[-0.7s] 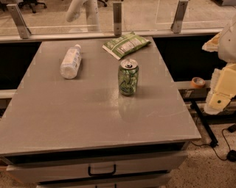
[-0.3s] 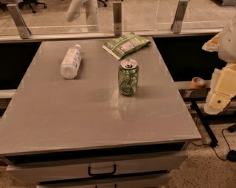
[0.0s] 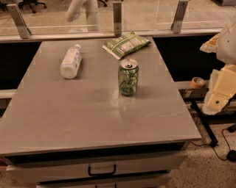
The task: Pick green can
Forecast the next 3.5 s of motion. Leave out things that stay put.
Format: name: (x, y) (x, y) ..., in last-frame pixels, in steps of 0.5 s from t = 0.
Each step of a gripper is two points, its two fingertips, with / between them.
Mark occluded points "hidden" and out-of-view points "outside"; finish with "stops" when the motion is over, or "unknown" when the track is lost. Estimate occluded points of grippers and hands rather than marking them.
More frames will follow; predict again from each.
green soda can: (128, 77) (128, 77) (128, 77) (128, 77) (126, 79) (123, 79) (125, 72) (128, 65)
robot gripper: (201, 49)/(205, 112) (173, 60)/(178, 113) (155, 66)/(157, 111) (142, 67)/(143, 105) (131, 69)/(130, 101) (122, 72)/(119, 97) (124, 66)/(121, 88) (126, 59)/(124, 80)

